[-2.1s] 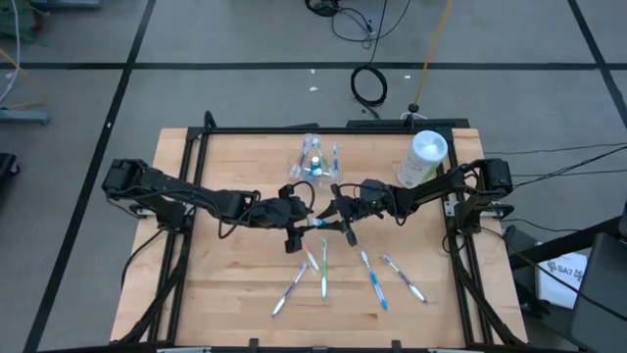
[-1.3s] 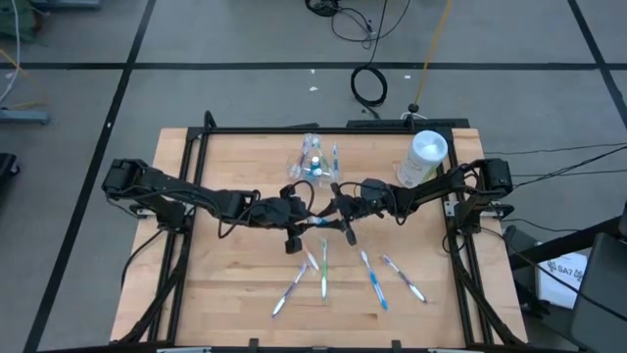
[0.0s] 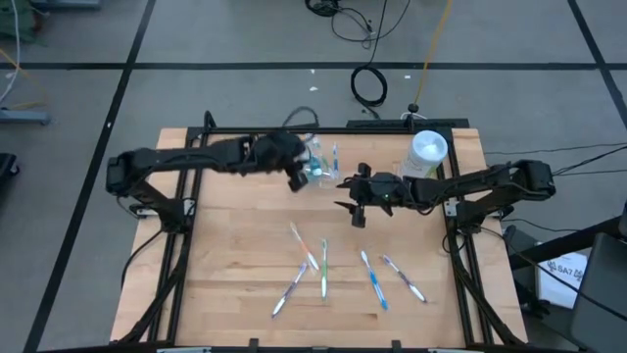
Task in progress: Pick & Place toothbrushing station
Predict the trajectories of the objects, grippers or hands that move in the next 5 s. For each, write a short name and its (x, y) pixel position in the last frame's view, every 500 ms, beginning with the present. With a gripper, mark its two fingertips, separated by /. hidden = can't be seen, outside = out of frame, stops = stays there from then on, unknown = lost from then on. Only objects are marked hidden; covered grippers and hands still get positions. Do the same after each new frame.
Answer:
small teal and white toothpaste tube: (311, 160) (309, 165) (311, 168) (310, 170) (308, 175) (308, 175) hidden hidden hidden hidden hidden
robot's left gripper: (304, 154)/(307, 160) (303, 159)/(306, 164) (302, 159)/(305, 165) (301, 161)/(304, 166) (300, 159)/(305, 168) (301, 154)/(307, 167) (304, 162)/(307, 177) stops

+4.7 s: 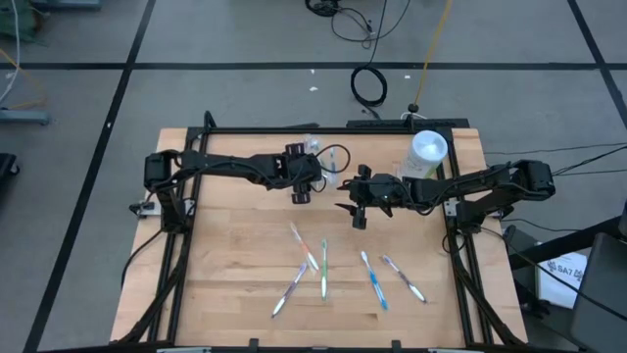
robot's left gripper: (307, 163)/(309, 177) (307, 164)/(310, 178) (307, 163)/(309, 177) (303, 155)/(306, 169) (303, 146)/(307, 160) (307, 148)/(312, 162) (321, 157)/(327, 171) (316, 156)/(322, 169) (314, 157)/(321, 169) (308, 153)/(316, 164) (297, 149)/(305, 162)

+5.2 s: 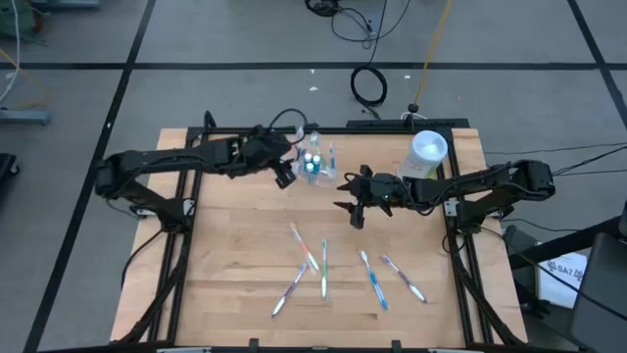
purple and white toothbrush: (405, 278) (405, 278) (405, 278) (405, 278) (405, 278) (405, 278) (400, 269) (375, 230) (342, 173) (331, 161) (328, 161)
robot's left gripper: (285, 145)/(294, 159) (278, 165)/(286, 177) (282, 168)/(289, 180) (278, 171)/(285, 184) (279, 171)/(286, 184) (279, 171)/(286, 184) (270, 167)/(277, 179) (244, 148)/(253, 161) (254, 152)/(263, 166) stops
robot's right gripper: (334, 202)/(337, 189) (333, 216)/(335, 203) (334, 228)/(335, 215) (350, 261)/(351, 249) (400, 275)/(409, 265) (398, 268)/(404, 258) (399, 261)/(400, 260) (357, 223)/(357, 223) (339, 165)/(339, 165) (329, 154)/(329, 154) (329, 163)/(329, 163)

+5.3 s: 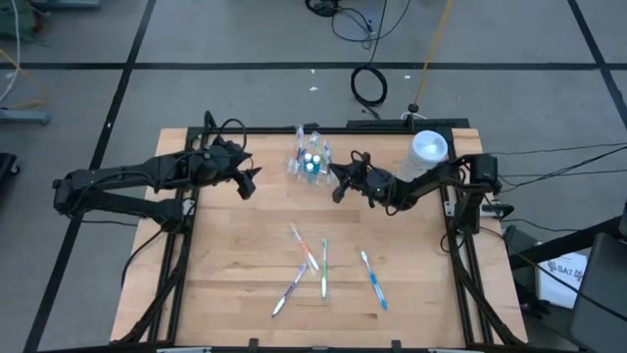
purple and white toothbrush: (290, 289) (290, 289) (290, 289) (290, 289) (290, 289) (290, 289) (288, 288) (287, 283) (285, 271) (284, 227) (285, 172)
robot's left gripper: (253, 155)/(262, 167) (260, 171)/(268, 183) (273, 194)/(281, 206) (293, 217)/(298, 230) (291, 254)/(296, 266) (293, 277)/(297, 291) (289, 274)/(292, 289) (287, 263)/(291, 278) (289, 264)/(290, 269) (291, 221)/(293, 223) (298, 165)/(299, 167)
robot's right gripper: (329, 166)/(329, 165) (336, 165)/(340, 160) (344, 174)/(348, 167) (341, 198)/(343, 190) (342, 208)/(343, 200) (341, 210)/(343, 202) (340, 215)/(342, 207) stops

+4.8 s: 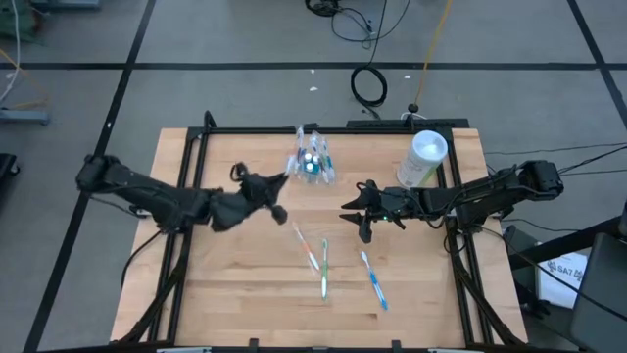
purple and white toothbrush: (285, 180) (285, 160) (294, 146) (298, 147) (298, 149) (296, 151) (294, 152) stops
robot's left gripper: (287, 175)/(287, 175) (289, 155)/(289, 155) (298, 137)/(299, 138) (299, 141)/(300, 142) (303, 153)/(304, 154) (303, 155)/(306, 159) (296, 150)/(300, 155) (294, 154)/(303, 162) (283, 153)/(292, 162) (269, 140)/(277, 151) (272, 151)/(280, 163)
robot's right gripper: (340, 215)/(341, 207) (339, 215)/(341, 207) (338, 214)/(340, 206) (338, 214)/(340, 206) (339, 214)/(340, 207) (339, 215)/(341, 208) (335, 222)/(338, 214) (325, 228)/(328, 216) (308, 231)/(311, 218) (300, 236)/(304, 225) (300, 240)/(303, 230)

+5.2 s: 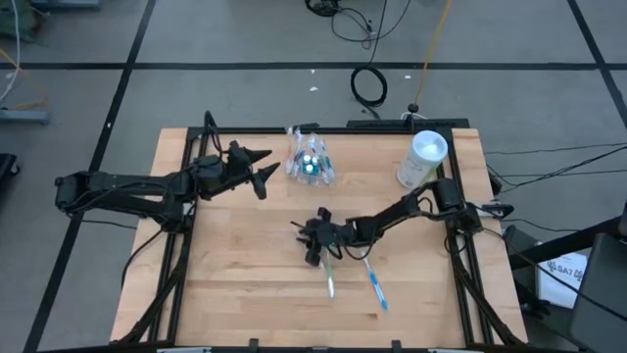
orange and white toothbrush: (310, 246) (308, 237) (306, 185) (316, 165) (324, 151) (325, 160) (330, 163) stops
green and white toothbrush: (329, 269) (352, 253) stops
robot's right gripper: (300, 238)/(302, 232) (297, 232)/(298, 231) (303, 177)/(303, 177) (327, 144)/(327, 144) (322, 146)/(322, 146) (324, 157)/(324, 157) (327, 164)/(328, 162) (327, 171)/(334, 164) (338, 216)/(345, 210) (352, 247)/(358, 242) (358, 234)/(366, 231)

